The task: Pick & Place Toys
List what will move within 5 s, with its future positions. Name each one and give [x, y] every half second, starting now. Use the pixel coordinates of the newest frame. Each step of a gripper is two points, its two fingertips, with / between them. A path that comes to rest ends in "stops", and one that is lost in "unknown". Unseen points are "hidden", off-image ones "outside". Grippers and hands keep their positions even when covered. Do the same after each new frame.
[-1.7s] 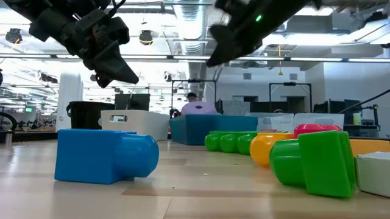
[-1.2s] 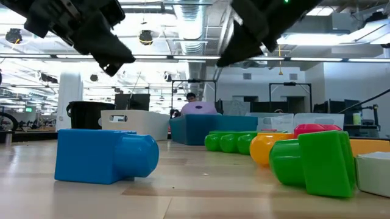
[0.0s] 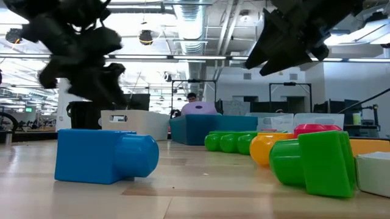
red toy block: hidden hidden [124, 141] [127, 139] [137, 139] [147, 125] [156, 100] [150, 67] [145, 72] [149, 94] [156, 115]
robot's left gripper: [125, 106]/[115, 110] [104, 120]/[92, 127] [112, 128]/[103, 137] [120, 124]/[115, 130] [121, 131]/[116, 136] [136, 127]/[135, 130] [147, 103]/[147, 103] [138, 51]/[138, 51] [137, 69]/[137, 69] [139, 79]/[139, 80] [138, 77]/[143, 82]
robot's right gripper: [247, 68]/[260, 75] [244, 66]/[258, 73] [242, 64]/[256, 73] [241, 64]/[255, 72] [241, 63]/[255, 72] [243, 72]/[257, 81] [241, 73]/[255, 83] [240, 73]/[254, 83] [247, 36]/[262, 46] [250, 33]/[265, 44] [248, 37]/[263, 47]

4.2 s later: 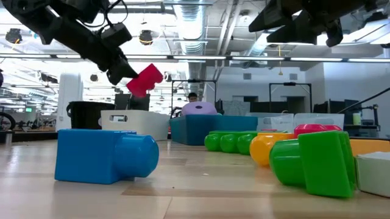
red toy block: [145, 80] [152, 102] [159, 124] [163, 137] [163, 137] [163, 137] [163, 137] [164, 137] [167, 137] [169, 137] [172, 132]
robot's left gripper: [137, 76]/[137, 76] [140, 78]/[142, 81] [138, 77]/[143, 82] [150, 94]/[146, 97] [146, 124]/[141, 134] [155, 124]/[151, 135] [155, 123]/[153, 132] [157, 127]/[155, 135] [161, 122]/[159, 130] [162, 124]/[160, 131] [162, 126]/[161, 129]
robot's right gripper: [252, 29]/[267, 40] [249, 35]/[264, 46] [248, 37]/[263, 48] [248, 38]/[263, 49] [248, 38]/[263, 49] [247, 40]/[262, 50] [247, 40]/[262, 50] [247, 40]/[262, 50] [244, 44]/[259, 54] stops

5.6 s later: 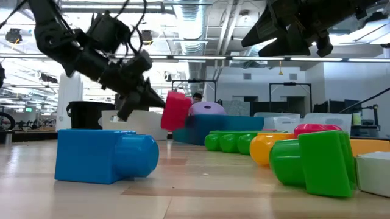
red toy block: [176, 112] [153, 110] [138, 115] [136, 118] [136, 118] [135, 117] [128, 113] [123, 114] stops
robot's left gripper: [166, 105]/[166, 105] [143, 73]/[143, 73] [131, 84]/[133, 88] [146, 84]/[149, 84] [124, 94]/[124, 95] [110, 113]/[110, 113] [127, 112]/[127, 112] [140, 96]/[140, 96] [137, 74]/[137, 74] [102, 92]/[102, 92] [92, 119]/[92, 119]
robot's right gripper: [244, 45]/[259, 55] [243, 45]/[258, 56] [243, 45]/[258, 56] [256, 51]/[269, 55] [268, 74]/[276, 74] [266, 75]/[273, 75] [241, 79]/[248, 80] [234, 83]/[240, 87] [234, 86]/[238, 88] [234, 85]/[237, 87] [230, 82]/[233, 84]

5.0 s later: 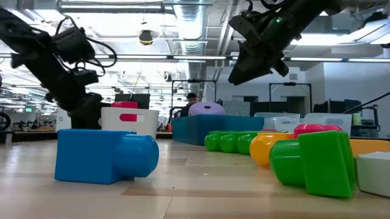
purple plush toy: [207, 117] [207, 117] [207, 117] [202, 117] [199, 117] stops
red toy block: [125, 115] [133, 115] [135, 116] [135, 116] [135, 116] [135, 116] [136, 116] [138, 116] stops
white bin with handle slots: [130, 125] [137, 126] [139, 126] [139, 126] [139, 126] [139, 126] [140, 126] [142, 126] stops
robot's left gripper: [92, 119]/[92, 119] [113, 122]/[113, 122] [115, 120]/[115, 120] [116, 120]/[116, 120] [127, 113]/[127, 113] [120, 116]/[120, 116] [119, 125]/[119, 125] [126, 114]/[126, 114] [138, 100]/[138, 100] stops
robot's right gripper: [230, 82]/[233, 84] [230, 82]/[233, 84] [236, 98]/[240, 101] [222, 128]/[222, 128] [169, 109]/[169, 109] [176, 94]/[176, 94] [187, 102]/[187, 102] [187, 102]/[187, 102] [259, 77]/[259, 77] [263, 97]/[263, 97] [287, 106]/[287, 106]

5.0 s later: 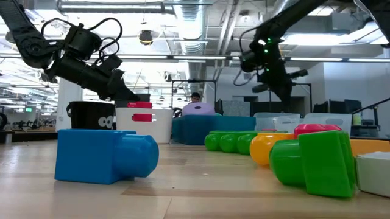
purple plush toy: [199, 117] [199, 117] [176, 119] [168, 119] [168, 119] [168, 119] [168, 119] [168, 119] [168, 119] [168, 119] hidden
red toy block: [140, 116] [140, 116] [123, 115] [119, 115] stops
white bin with handle slots: [144, 126] [144, 126] [127, 126] [121, 126] stops
teal bin: [213, 130] [213, 130] [192, 130] [185, 130] stops
clear plastic bin: [277, 127] [275, 127] [251, 127] [244, 127] stops
clear plastic bin: [327, 128] [327, 128] [301, 127] [293, 127] stops
robot's left gripper: [139, 100]/[139, 100] [139, 100]/[139, 100] [141, 95]/[141, 95] [140, 98]/[140, 98] [145, 84]/[145, 84] [147, 67]/[146, 66] [167, 62]/[161, 56] [202, 104]/[195, 103] [207, 100]/[195, 102] [223, 116]/[214, 120] [224, 137]/[213, 144]
robot's right gripper: [287, 106]/[287, 106] [312, 129]/[312, 129] [274, 130]/[274, 130] [263, 121]/[263, 121] [248, 95]/[248, 95] [251, 77]/[251, 77] [257, 63]/[260, 62] [260, 58]/[273, 60] [259, 57]/[273, 59] [255, 58]/[270, 60] [255, 56]/[270, 58]

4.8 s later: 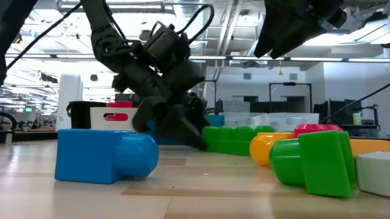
long green four-stud block: [239, 141] [244, 142] [250, 141] [276, 141] [282, 141] [282, 141] [282, 141] [277, 141] [246, 112] [214, 83] [183, 54]
yellow toy block: [282, 151] [282, 151] [282, 151] [252, 152] [246, 153] stops
pink-red toy block: [318, 146] [318, 146] [318, 146] [354, 148] [361, 148] stops
robot's left gripper: [219, 140]/[208, 147] [222, 138]/[213, 144] [219, 138]/[216, 140] [203, 80]/[203, 80] [199, 87]/[191, 87] [239, 112]/[225, 119] [258, 113]/[244, 122] [253, 151]/[233, 163] [244, 159]/[235, 163] [222, 122]/[218, 126] [169, 62]/[170, 65]
robot's right gripper: [256, 57]/[271, 58] [255, 56]/[270, 58] [255, 56]/[270, 58] [254, 50]/[268, 52] [249, 50]/[263, 52] [247, 51]/[261, 52] [247, 52]/[263, 56] [249, 54]/[264, 57] [252, 56]/[267, 58] [245, 40]/[261, 45] [240, 30]/[256, 35]

